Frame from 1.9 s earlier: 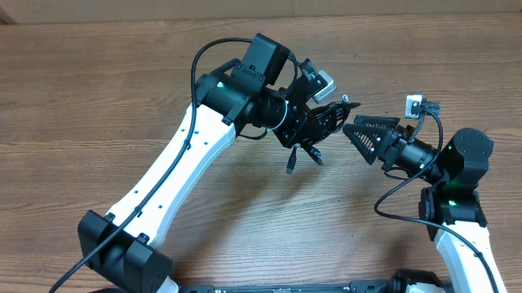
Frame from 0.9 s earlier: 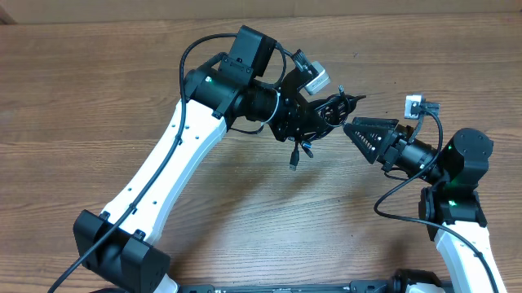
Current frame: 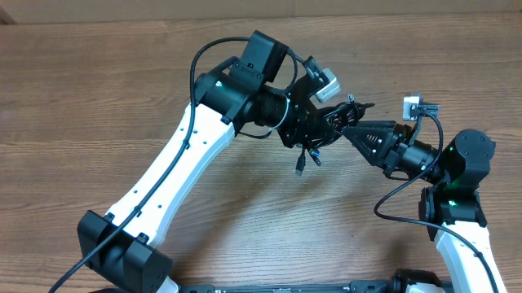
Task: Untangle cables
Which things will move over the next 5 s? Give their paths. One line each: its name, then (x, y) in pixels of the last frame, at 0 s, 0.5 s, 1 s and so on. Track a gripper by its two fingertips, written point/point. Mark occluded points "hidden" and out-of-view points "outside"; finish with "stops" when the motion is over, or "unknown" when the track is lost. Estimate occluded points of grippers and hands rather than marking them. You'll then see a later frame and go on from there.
tangled black cable bundle: (329, 128) (330, 128) (331, 126) (326, 115) (325, 117) (337, 130) (340, 131) (339, 128) (336, 125) (321, 113) (327, 118)
robot's left gripper: (332, 133)/(332, 133) (333, 133)/(333, 133) (332, 128)/(332, 128) (325, 117)/(326, 117) (325, 120)/(325, 120) (342, 134)/(342, 134) (341, 132)/(341, 132) (336, 127)/(336, 127) (334, 125)/(334, 125) (313, 110)/(313, 110) (311, 112)/(311, 112)
robot's right gripper: (346, 129)/(349, 124) (346, 129)/(346, 129) (347, 128)/(347, 128) (344, 136)/(344, 136) (345, 131)/(348, 132) (348, 124)/(352, 123) (350, 124)/(350, 124) (349, 125)/(350, 125) (350, 124)/(350, 124) (346, 133)/(346, 133) (345, 133)/(347, 135)

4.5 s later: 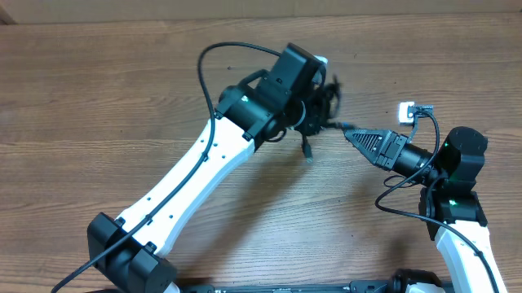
tangled black cable bundle: (321, 113) (327, 118) (332, 123) (335, 126) (334, 127) (322, 116) (314, 127) (316, 133) (318, 134) (328, 144) (331, 143)
robot's left gripper: (313, 110)/(313, 110) (311, 112)/(311, 112) (333, 126)/(333, 127) (334, 129)/(335, 129) (333, 129)/(333, 129) (317, 115)/(317, 115) (308, 127)/(309, 127) (310, 130)/(310, 130) (314, 130)/(314, 131) (326, 140)/(326, 140) (332, 139)/(332, 139)
robot's right gripper: (346, 133)/(346, 133) (345, 133)/(347, 135) (347, 131)/(349, 132) (347, 130)/(349, 132) (349, 130)/(349, 130) (345, 142)/(345, 142) (344, 135)/(348, 144) (348, 122)/(351, 140) stops

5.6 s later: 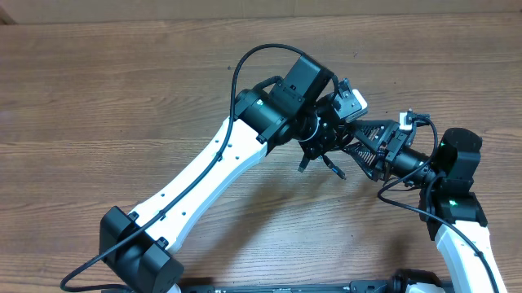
tangled black cable bundle: (334, 141) (329, 128) (324, 119) (320, 127) (325, 137) (325, 130) (331, 121) (315, 117) (306, 127) (308, 133) (312, 138)
robot's left gripper: (337, 136)/(337, 136) (328, 115)/(328, 115) (323, 120)/(323, 120) (318, 125)/(319, 125) (327, 133)/(327, 133) (328, 128)/(328, 128) (336, 122)/(336, 122) (316, 112)/(316, 112) (306, 129)/(306, 130) (303, 137)/(303, 137) (313, 136)/(313, 136)
robot's right gripper: (346, 127)/(348, 147) (345, 130)/(350, 149) (346, 122)/(350, 136) (348, 116)/(351, 129) (348, 118)/(350, 134) (344, 126)/(348, 144) (343, 129)/(347, 145) (341, 131)/(344, 146) (343, 123)/(347, 131) (339, 131)/(346, 128) (335, 141)/(340, 135)

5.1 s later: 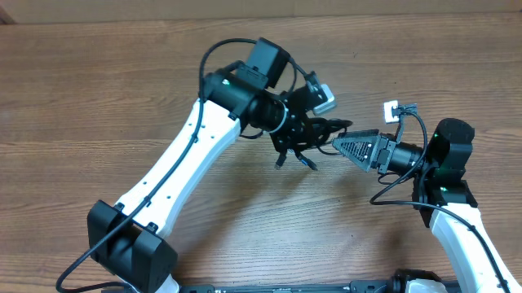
tangled black cable bundle: (312, 138) (320, 143) (317, 137) (308, 126) (315, 138) (318, 141) (307, 124) (306, 128) (315, 138) stops
robot's left gripper: (316, 138)/(316, 138) (322, 143)/(322, 143) (309, 127)/(309, 127) (295, 118)/(296, 118) (314, 136)/(314, 136) (319, 140)/(319, 140) (305, 122)/(305, 122) (298, 121)/(298, 121) (316, 137)/(316, 137) (317, 138)/(317, 138) (324, 143)/(325, 143)
robot's right gripper: (334, 143)/(338, 137) (333, 142)/(334, 141) (334, 140)/(334, 140) (332, 143)/(333, 141) (332, 140)/(337, 139) (336, 137)/(336, 137) stops

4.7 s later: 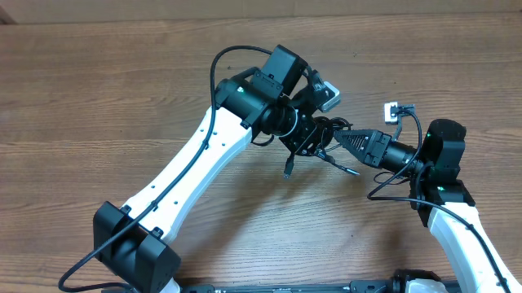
tangled black cable bundle: (320, 140) (318, 138) (299, 123) (313, 134) (324, 139) (305, 126) (304, 130) (317, 140) (322, 141) (311, 132) (296, 120)
robot's left gripper: (319, 139)/(319, 139) (320, 138)/(321, 138) (284, 114)/(284, 114) (312, 134)/(312, 134) (326, 139)/(326, 139) (308, 123)/(308, 123) (295, 121)/(296, 122) (324, 144)/(324, 144) (327, 144)/(328, 144) (300, 124)/(301, 124) (288, 115)/(289, 115)
robot's right gripper: (337, 135)/(338, 136) (337, 136)/(337, 136) (336, 143)/(336, 143) (334, 137)/(341, 143) (338, 136)/(338, 136) (337, 141)/(337, 141) (334, 138)/(341, 143) (334, 136)/(343, 139) (339, 138)/(339, 138) (339, 152)/(339, 152) (342, 153)/(342, 153)

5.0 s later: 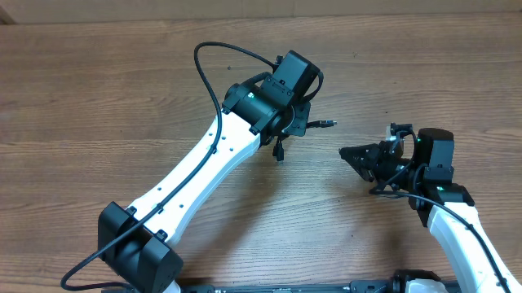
tangled black cable bundle: (296, 120) (314, 135) (329, 147) (329, 151) (328, 152) (326, 150) (321, 150) (315, 151) (313, 148) (320, 146) (321, 148)
robot's left gripper: (288, 115)/(289, 115) (320, 136)/(320, 136) (331, 147)/(331, 147) (330, 151)/(330, 151) (328, 153)/(328, 153) (329, 149)/(329, 149) (323, 145)/(323, 145) (317, 154)/(317, 154) (316, 143)/(316, 143) (325, 144)/(325, 144) (320, 141)/(321, 142)
robot's right gripper: (342, 153)/(342, 153) (338, 143)/(349, 150) (345, 148)/(362, 160) (352, 155)/(370, 173) (354, 159)/(373, 180) (357, 155)/(376, 181) (349, 147)/(369, 170) (330, 147)/(347, 147) (327, 153)/(341, 142) (330, 168)/(331, 138) (330, 157)/(330, 156)

